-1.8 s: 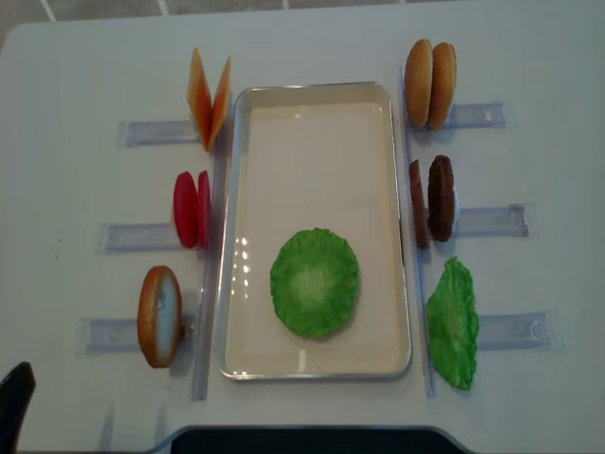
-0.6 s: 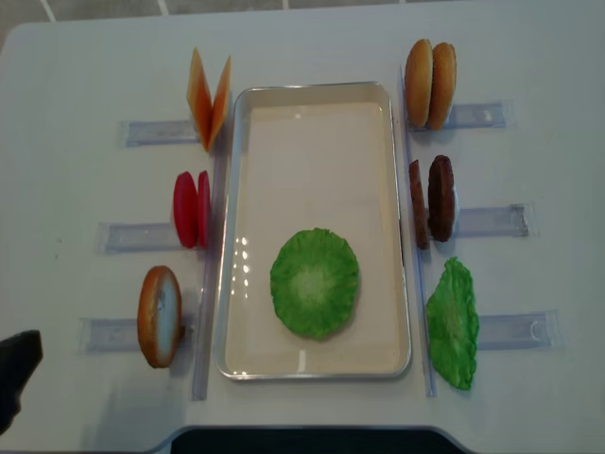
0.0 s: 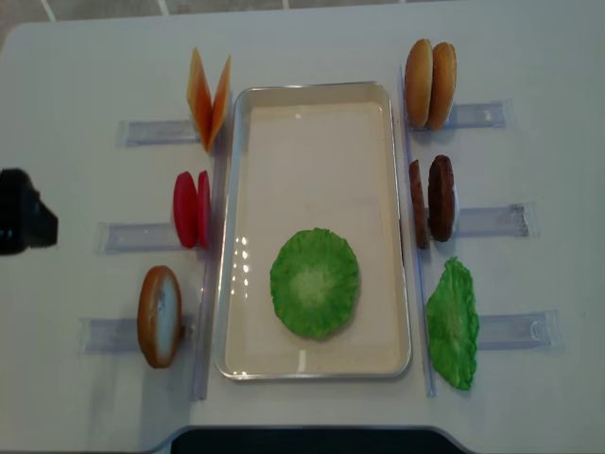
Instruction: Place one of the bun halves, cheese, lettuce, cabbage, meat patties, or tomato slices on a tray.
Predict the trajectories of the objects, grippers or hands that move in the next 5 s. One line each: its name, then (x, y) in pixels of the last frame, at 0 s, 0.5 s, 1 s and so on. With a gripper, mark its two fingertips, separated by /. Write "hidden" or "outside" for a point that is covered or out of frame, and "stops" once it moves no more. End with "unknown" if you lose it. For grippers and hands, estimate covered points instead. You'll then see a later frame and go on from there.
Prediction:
black robot gripper: (0, 252)/(56, 243) (27, 185)/(83, 178) (50, 155)/(105, 150) (81, 144)/(134, 140) (142, 160)/(195, 158) (181, 184)/(233, 186) (188, 196)/(238, 199) (190, 202)/(239, 207) (197, 211)/(236, 216) (205, 214)/(228, 219) (207, 214)/(225, 218)

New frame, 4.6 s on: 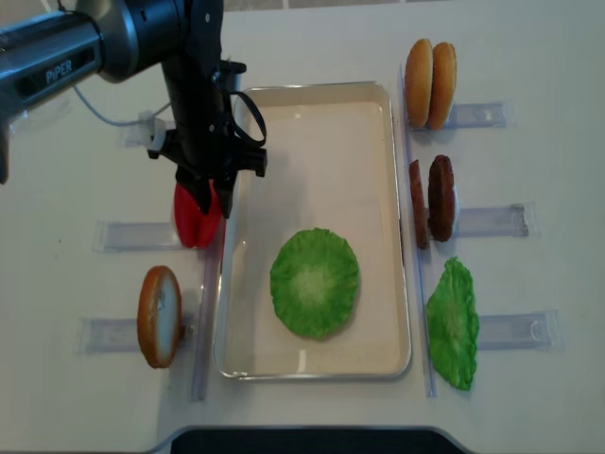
red tomato slice: (209, 211) (209, 211) (208, 210) (207, 205) (203, 199) (207, 190) (233, 198) (276, 210) (306, 226) (316, 248) (325, 266)
black robot gripper: (206, 215)/(227, 219) (207, 214)/(224, 218) (208, 214)/(221, 217) (208, 207)/(218, 210) (197, 200)/(206, 202) (196, 192)/(204, 193) (219, 200)/(227, 199) (259, 214)/(267, 211) (287, 231)/(294, 226) (297, 251)/(305, 246) (305, 266)/(313, 261)

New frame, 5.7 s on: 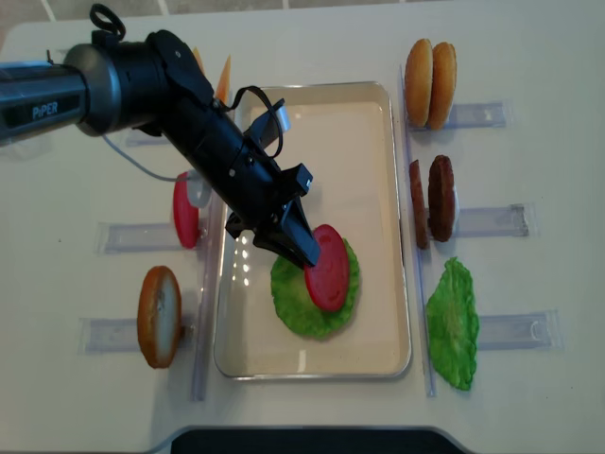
red tomato slice: (327, 268) (329, 270) (319, 277) stops
black robot gripper: (307, 269)/(316, 264) (308, 270)/(317, 265) (271, 268)/(312, 257) (214, 240)/(264, 242) (152, 190)/(209, 198) (90, 181)/(146, 182) (30, 175)/(84, 168) (0, 198)/(39, 190) (0, 340)/(52, 333) (0, 363)/(48, 358) (0, 367)/(31, 362)

